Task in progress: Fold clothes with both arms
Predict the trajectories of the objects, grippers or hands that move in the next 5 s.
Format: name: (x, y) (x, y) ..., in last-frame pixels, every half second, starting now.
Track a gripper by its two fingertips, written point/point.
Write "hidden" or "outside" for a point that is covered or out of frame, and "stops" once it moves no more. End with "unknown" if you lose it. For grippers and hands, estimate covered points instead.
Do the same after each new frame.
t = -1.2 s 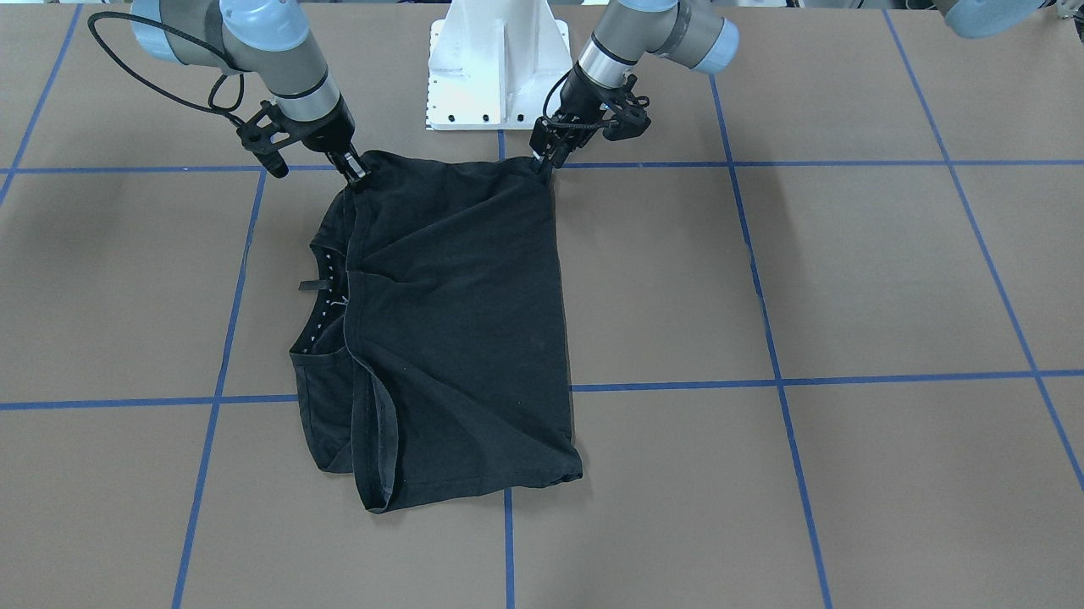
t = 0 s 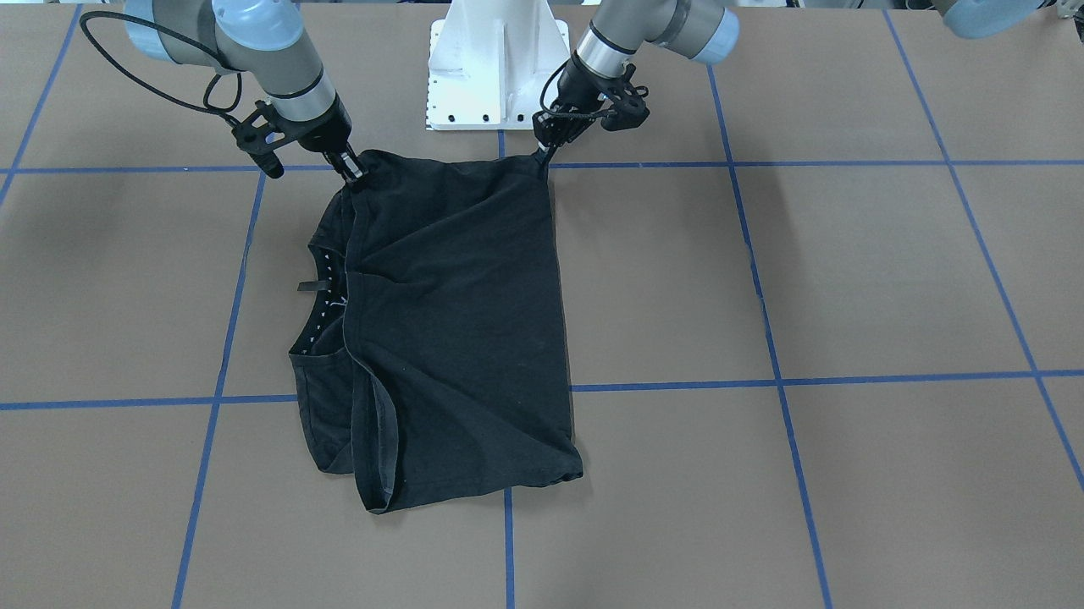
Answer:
black T-shirt: (445, 332) (445, 295) (442, 293) (439, 295) (436, 297) (435, 317) (434, 340) (434, 354) stops
robot's left gripper: (539, 158)/(538, 158) (532, 106)/(530, 106) (515, 60)/(514, 60) (506, 58)/(505, 58) (534, 158)/(532, 158) (551, 246)/(550, 247) (595, 365)/(584, 372) (632, 378)/(592, 400) (687, 343)/(635, 347) (854, 304)/(791, 288) (1020, 267)/(948, 242)
robot's right gripper: (358, 190)/(356, 188) (343, 168)/(341, 165) (328, 132)/(326, 129) (310, 140)/(309, 137) (317, 240)/(316, 237) (330, 327)/(329, 323) (354, 454)/(340, 426) (367, 495)/(332, 433) (287, 483)/(240, 434) (89, 405)/(28, 381) outside

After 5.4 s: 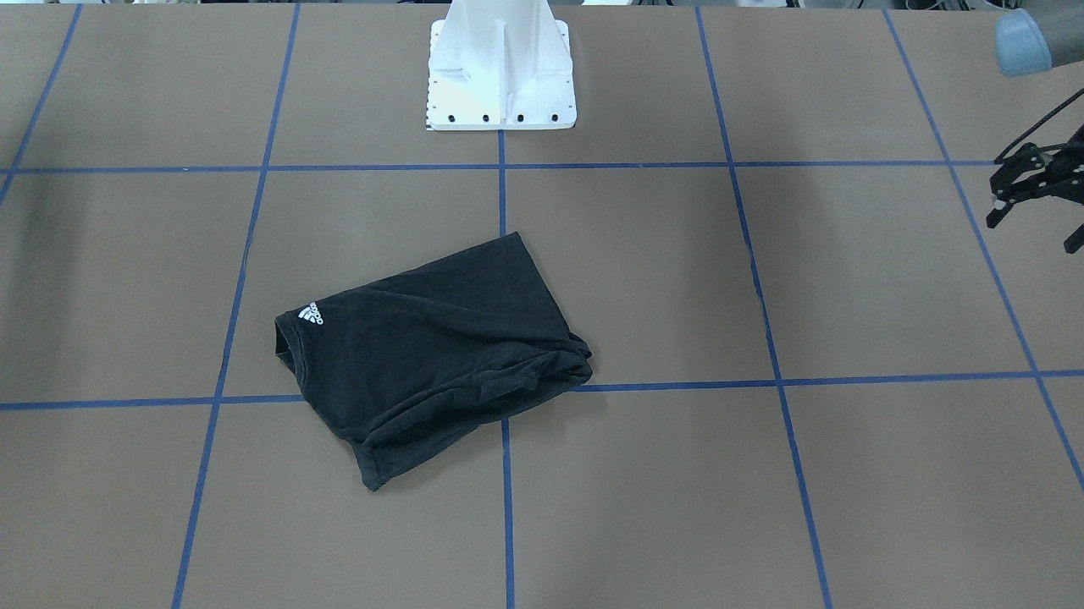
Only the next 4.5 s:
robot's left gripper: (1063, 250)/(991, 226) (1070, 233)/(1002, 212) (1074, 224)/(1009, 204) (1074, 226)/(1008, 206) (1075, 227)/(1009, 206) (1075, 226)/(1010, 206) (1076, 225)/(1010, 205) (1075, 224)/(1009, 204) (1075, 226)/(1009, 205) (1078, 242)/(1008, 217)

